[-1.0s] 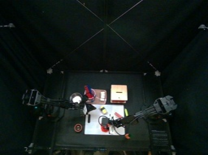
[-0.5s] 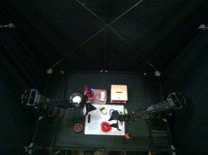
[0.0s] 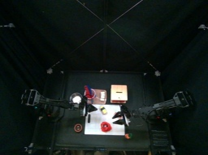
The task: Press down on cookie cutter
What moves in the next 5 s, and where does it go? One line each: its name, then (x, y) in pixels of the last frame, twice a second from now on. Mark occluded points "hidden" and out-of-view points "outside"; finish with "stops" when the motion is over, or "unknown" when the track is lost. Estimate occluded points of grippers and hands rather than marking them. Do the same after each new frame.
robot's left gripper: (95, 109) (95, 110) (95, 115) (99, 116) (99, 117) (99, 117) (99, 118) (99, 120) (99, 122) (99, 126) (101, 126)
robot's right gripper: (116, 119) (118, 112) (120, 112) (119, 111) (119, 108) (119, 111) (116, 114) (117, 118) (115, 124) (111, 126) (110, 128)

